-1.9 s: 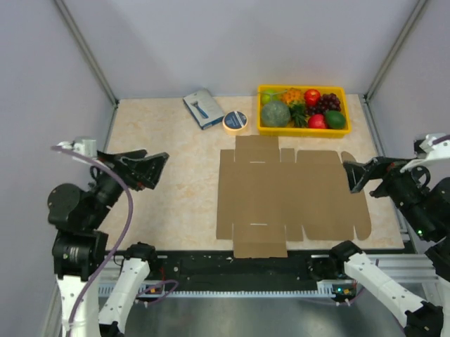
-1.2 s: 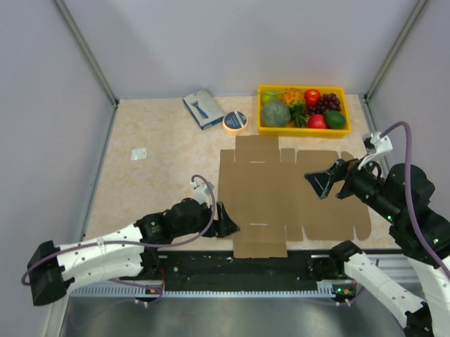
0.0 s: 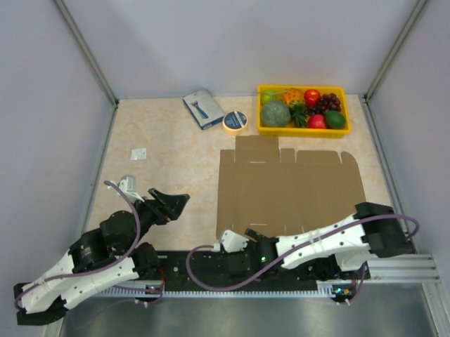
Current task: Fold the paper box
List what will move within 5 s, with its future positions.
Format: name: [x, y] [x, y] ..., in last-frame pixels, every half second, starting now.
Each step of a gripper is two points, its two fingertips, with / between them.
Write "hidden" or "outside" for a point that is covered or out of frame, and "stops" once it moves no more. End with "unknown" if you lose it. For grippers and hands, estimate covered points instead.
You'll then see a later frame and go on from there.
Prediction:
brown cardboard box blank: [288, 195] [288, 195] [281, 188] [280, 188] [273, 187] [256, 180] [241, 150] [243, 137] [252, 149] [258, 166] [253, 176]
robot's left gripper: [173, 198]/[188, 195] [168, 201]/[182, 196] [202, 212]/[216, 202] [221, 209]/[231, 197] [230, 205]/[235, 195] [218, 198]/[218, 198] [202, 179]/[202, 179] [198, 183]/[198, 183] [197, 183]/[197, 183] [191, 180]/[191, 180] [196, 163]/[198, 164]
robot's right gripper: [255, 263]/[264, 244] [261, 245]/[261, 243] [261, 219]/[261, 219] [258, 209]/[258, 209] [247, 204]/[247, 204] [235, 203]/[254, 179] [242, 139]/[257, 112] [248, 138]/[251, 104] [227, 121]/[225, 101] [228, 137]/[226, 127] [241, 138]/[241, 138]

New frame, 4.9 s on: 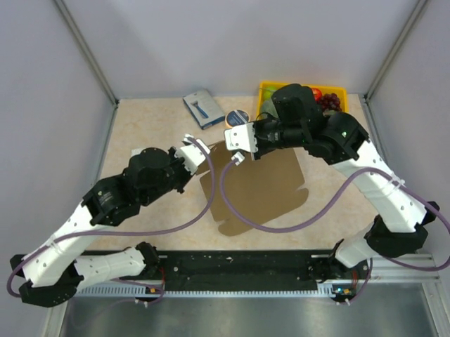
brown cardboard box blank: [253, 174] [255, 186] [256, 192] [257, 196] [257, 196] [258, 193] [254, 187] [250, 180] [249, 176] [249, 176] [253, 175]
robot's left gripper: [194, 164]/[195, 165] [193, 155]/[195, 156] [191, 163]/[196, 164] [189, 143]/[202, 148] [206, 150]/[210, 153] [210, 152]/[210, 152] [191, 125]/[198, 130] [216, 122]/[217, 128] [222, 113]/[224, 120] [224, 112]/[224, 112] [159, 107]/[169, 110]
robot's right gripper: [239, 137]/[239, 137] [235, 139]/[235, 139] [231, 146]/[231, 146] [232, 154]/[232, 154] [233, 152]/[233, 152] [242, 152]/[243, 148] [249, 142]/[249, 142] [249, 123]/[249, 123] [242, 119]/[242, 119] [244, 114]/[244, 114] [251, 115]/[251, 115]

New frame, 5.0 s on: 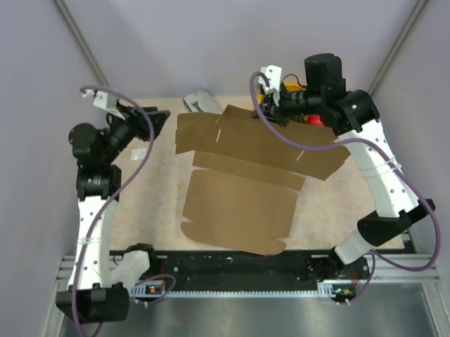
brown cardboard box blank: [252, 175] [255, 172] [257, 169] [257, 166] [257, 164] [257, 164] [256, 164] [258, 163] [263, 160] [264, 157] [261, 153]
robot's left gripper: [158, 107]/[168, 110] [177, 148]/[180, 145] [196, 151]/[196, 151] [191, 146]/[192, 146] [205, 148]/[205, 148] [213, 156]/[213, 155] [210, 164]/[209, 164] [208, 160]/[206, 159] [218, 158]/[219, 162] [206, 155]/[211, 159] [212, 153]/[218, 157]
robot's right gripper: [252, 114]/[252, 114] [261, 110]/[261, 110] [266, 106]/[266, 106] [265, 104]/[265, 104] [265, 102]/[265, 102] [266, 100]/[266, 100] [268, 98]/[268, 98] [268, 97]/[268, 97] [267, 94]/[267, 94] stops

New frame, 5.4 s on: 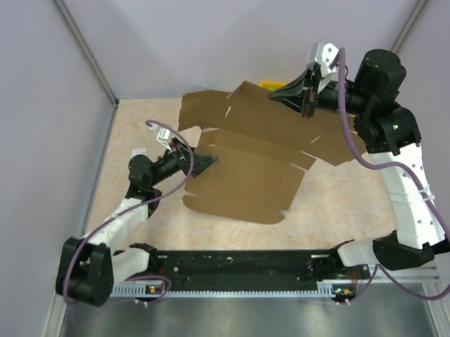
brown cardboard box blank: [260, 150] [251, 169] [251, 169] [250, 169] [248, 169] [243, 174] [245, 194] [248, 195] [248, 195] [240, 197] [235, 199]
robot's left gripper: [211, 151]/[217, 157] [183, 169]/[195, 170] [186, 158]/[200, 159] [193, 142]/[208, 145] [208, 143]/[209, 143] [207, 147]/[207, 147] [202, 161]/[210, 160] [193, 157]/[206, 157] [209, 148]/[219, 150] [209, 149]/[209, 149] [207, 151]/[207, 151]
robot's right gripper: [269, 94]/[269, 94] [266, 106]/[266, 106] [260, 110]/[260, 110] [259, 110]/[259, 110] [255, 105]/[255, 105] [234, 112]/[234, 112] [234, 144]/[234, 144] [239, 144]/[239, 144] [240, 144]/[240, 144] [248, 171]/[267, 151] [243, 155]/[256, 172]

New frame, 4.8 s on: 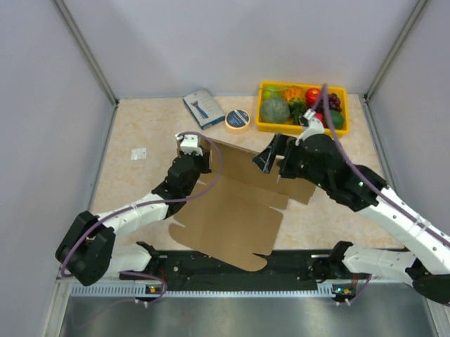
brown cardboard box blank: [236, 199] [233, 199] [233, 199] [239, 198] [245, 198] [251, 197] [256, 197] [258, 197] stops
robot's left gripper: [208, 151]/[208, 151] [205, 152]/[205, 152] [201, 154]/[201, 154] [201, 156]/[203, 156] [190, 170]/[204, 171] [154, 170]/[162, 165] [188, 177]/[192, 176] [194, 176]/[199, 175] [193, 163]/[196, 161] [208, 170]/[210, 169] [215, 179]/[224, 181]
robot's right gripper: [253, 159]/[276, 162] [240, 152]/[245, 171] [242, 145]/[244, 157] [243, 149]/[243, 149] [254, 153]/[254, 153] [261, 156]/[261, 156] stops

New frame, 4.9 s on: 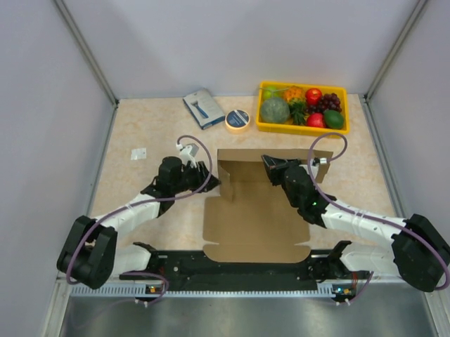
brown cardboard box blank: [260, 197] [259, 197] [259, 196] [255, 192] stops
robot's left gripper: [215, 181]/[221, 181] [215, 173]/[221, 175] [211, 173]/[222, 176] [213, 169]/[220, 170] [210, 163]/[218, 163] [213, 159]/[213, 159] [214, 159]/[214, 159] [199, 181]/[221, 181] [192, 162]/[211, 158] [205, 166]/[219, 162] [200, 154]/[211, 149]
robot's right gripper: [264, 156]/[264, 156] [264, 157]/[264, 157] [263, 160]/[263, 160] [258, 159]/[258, 159] [257, 160]/[257, 160] [258, 159]/[258, 159] [258, 158]/[258, 158] [259, 159]/[259, 159] [258, 159]/[258, 159] [254, 157]/[255, 158] [254, 157]/[254, 158]

